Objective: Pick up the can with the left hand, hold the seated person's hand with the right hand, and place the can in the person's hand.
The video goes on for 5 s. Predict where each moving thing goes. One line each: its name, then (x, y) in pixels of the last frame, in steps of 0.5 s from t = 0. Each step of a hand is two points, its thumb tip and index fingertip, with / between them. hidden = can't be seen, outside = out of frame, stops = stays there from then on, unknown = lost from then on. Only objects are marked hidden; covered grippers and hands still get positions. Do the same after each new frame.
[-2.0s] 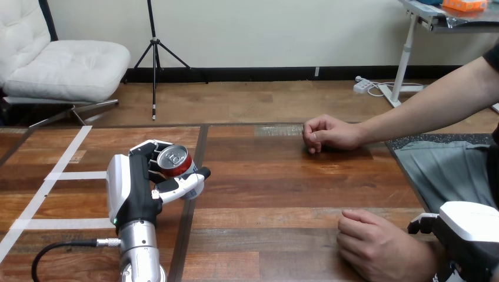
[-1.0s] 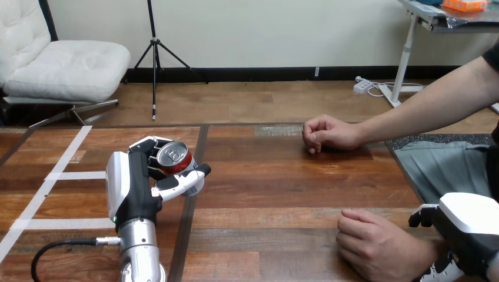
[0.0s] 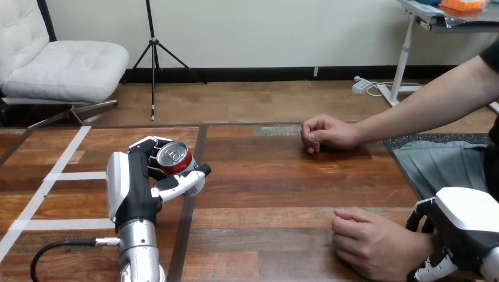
robot's right hand: (435, 246) (436, 250) (438, 253) (439, 256) (436, 254) (436, 253) (437, 252) (438, 254) (441, 256) (444, 254) (444, 248)

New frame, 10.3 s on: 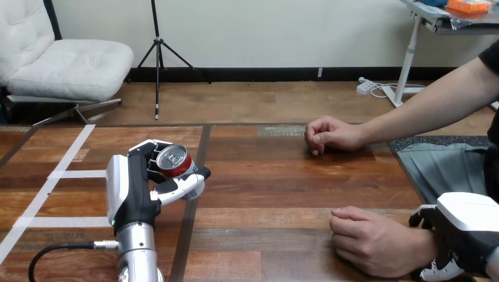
right robot hand: (412, 276)/(412, 225) (413, 276)/(411, 220) (413, 276)/(412, 220) (414, 276)/(412, 222) (416, 276)/(414, 224) (419, 277)/(417, 226) (424, 277)/(422, 227) (426, 276)/(425, 228) (426, 274)/(430, 229) (424, 273)/(430, 228) (422, 271)/(427, 228)
human hand on the right: (332, 211)/(331, 225) (331, 211)/(331, 225) (332, 210)/(332, 225) (333, 210)/(332, 225) (334, 210)/(334, 224) (336, 209)/(335, 224) (340, 207)/(339, 221) stops

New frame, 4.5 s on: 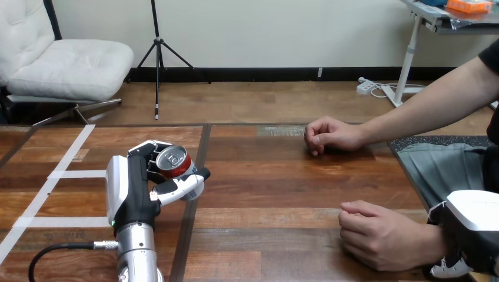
red and white can: (180, 172) (181, 173) (182, 173) (187, 174) (210, 173) (235, 172) (255, 174) (267, 177) (280, 182) (287, 187) (292, 191)
left robot hand: (207, 172)/(181, 153) (208, 173)/(182, 153) (209, 173)/(182, 153) (215, 175)/(189, 155) (236, 176)/(211, 153) (262, 176)/(237, 151) (283, 178)/(258, 151) (296, 182)/(272, 153) (309, 188)/(285, 158) (316, 194)/(293, 162) (320, 199)/(297, 165)
right robot hand: (424, 273)/(430, 228) (422, 271)/(427, 228) (420, 272)/(426, 228) (419, 272)/(425, 228) (416, 272)/(423, 227) (414, 271)/(421, 225) (412, 268)/(418, 222) (410, 266)/(417, 219) stops
human hand on the right: (342, 206)/(341, 219) (341, 205)/(340, 218) (340, 206)/(339, 219) (339, 206)/(338, 220) (336, 206)/(335, 220) (332, 205)/(331, 218) (329, 201)/(327, 214) (327, 196)/(321, 210) (325, 198)/(318, 213) (325, 196)/(308, 220) (325, 192)/(295, 226)

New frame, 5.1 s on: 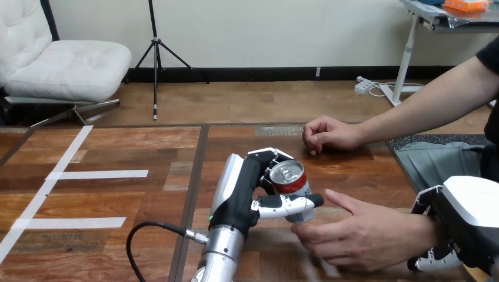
red and white can: (292, 192) (296, 194) (302, 196) (308, 199) (311, 201) (313, 206) (318, 209) (322, 211) (323, 213) stops
left robot hand: (321, 199)/(298, 165) (326, 203)/(302, 167) (331, 206)/(308, 169) (337, 210)/(314, 171) (340, 212)/(317, 173) (342, 218)/(319, 177) (347, 222)/(324, 180) (353, 226)/(329, 182) (355, 227)/(331, 183) (355, 231)/(332, 186) (356, 232)/(331, 180)
human hand on the right: (325, 192)/(292, 227) (324, 191)/(288, 223) (324, 191)/(287, 225) (324, 191)/(286, 226) (324, 192)/(285, 227) (326, 194)/(293, 231) (329, 198)/(299, 234) (332, 202)/(303, 236) (334, 203)/(304, 237) (334, 206)/(304, 239) (335, 207)/(305, 235)

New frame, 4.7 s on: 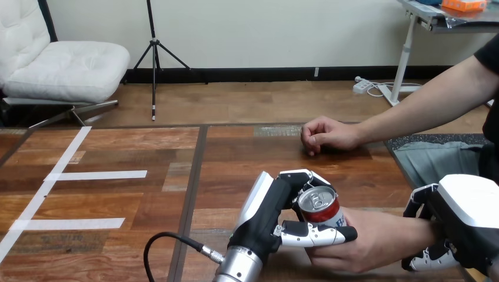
red and white can: (323, 218) (326, 215) (329, 211) (333, 208) (335, 208) (337, 209) stops
left robot hand: (355, 233)/(332, 189) (356, 232)/(330, 175) (357, 231)/(328, 161) (363, 233)/(326, 151) (368, 235)/(327, 151) (372, 237)/(330, 152) (374, 238)/(333, 153) (376, 239)/(335, 154) (377, 240)/(336, 154) (376, 241)/(336, 154) (373, 236)/(334, 154)
right robot hand: (405, 263)/(407, 218) (406, 263)/(409, 219) (407, 264)/(412, 219) (408, 265)/(412, 220) (410, 266)/(413, 220) (412, 270)/(413, 216) (414, 274)/(412, 209) (415, 278)/(411, 202) stops
human hand on the right: (334, 208)/(304, 241) (336, 206)/(305, 231) (338, 204)/(307, 222) (341, 202)/(308, 215) (344, 203)/(310, 215) (346, 205)/(312, 216) stops

